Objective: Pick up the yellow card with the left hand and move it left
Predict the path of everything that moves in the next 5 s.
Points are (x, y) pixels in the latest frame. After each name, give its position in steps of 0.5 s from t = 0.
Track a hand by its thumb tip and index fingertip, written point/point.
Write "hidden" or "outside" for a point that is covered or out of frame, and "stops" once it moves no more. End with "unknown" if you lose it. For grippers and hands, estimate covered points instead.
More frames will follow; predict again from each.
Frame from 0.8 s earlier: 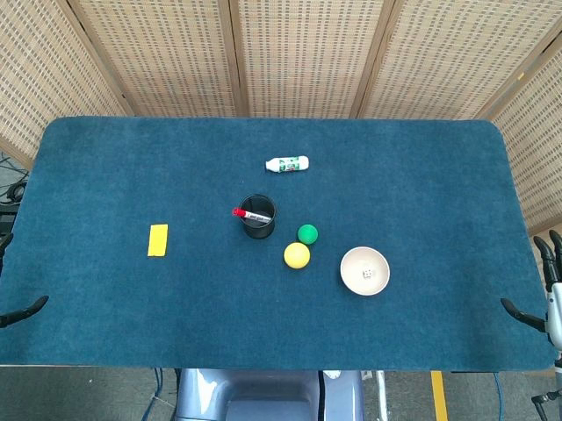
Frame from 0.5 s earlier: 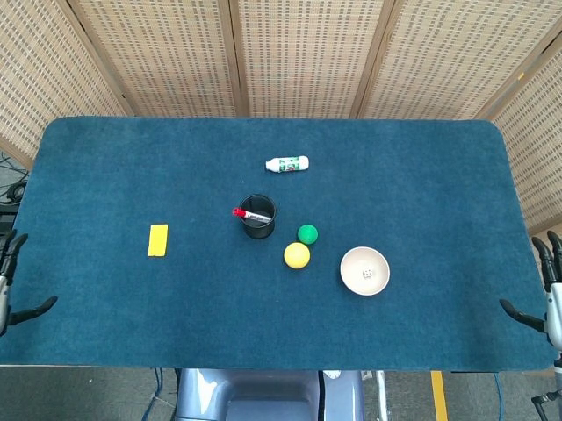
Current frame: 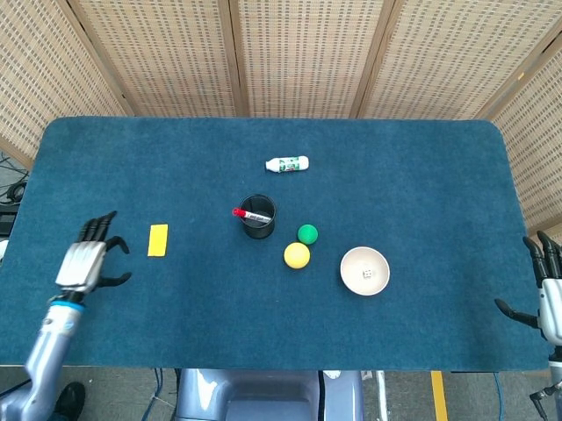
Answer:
yellow card: (158, 240) (158, 240) (158, 240) (158, 240) (158, 239) (158, 239) (158, 238) (157, 235) (150, 211) (124, 220) (82, 271)
left hand: (131, 275)/(127, 252) (148, 261)/(147, 244) (152, 261)/(150, 245) (154, 259)/(151, 244) (155, 255)/(152, 243) (155, 254)/(154, 247) (154, 252)/(154, 247) (151, 244)/(151, 240) (142, 212)/(141, 207) (113, 215)/(104, 191) (69, 264)/(42, 202)

